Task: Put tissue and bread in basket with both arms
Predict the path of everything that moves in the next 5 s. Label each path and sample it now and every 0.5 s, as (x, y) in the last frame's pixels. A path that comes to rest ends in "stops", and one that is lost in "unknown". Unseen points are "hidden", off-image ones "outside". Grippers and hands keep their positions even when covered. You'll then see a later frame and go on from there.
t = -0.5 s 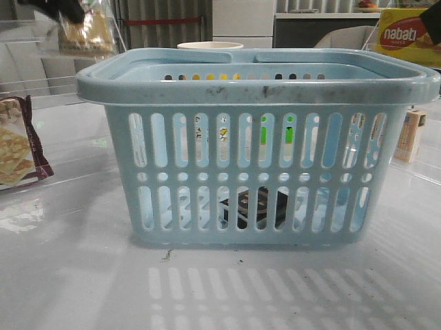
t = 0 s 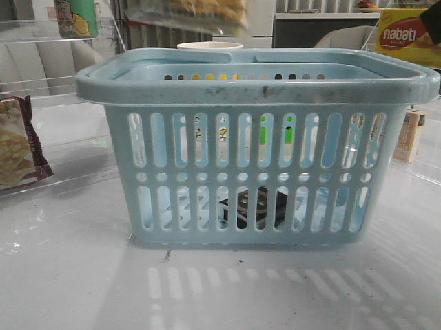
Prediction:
bread in clear wrapper: (194, 12) (211, 64) (227, 116) (244, 167) stops
black tissue pack: (255, 208) (259, 209) (263, 211) (267, 213) stops

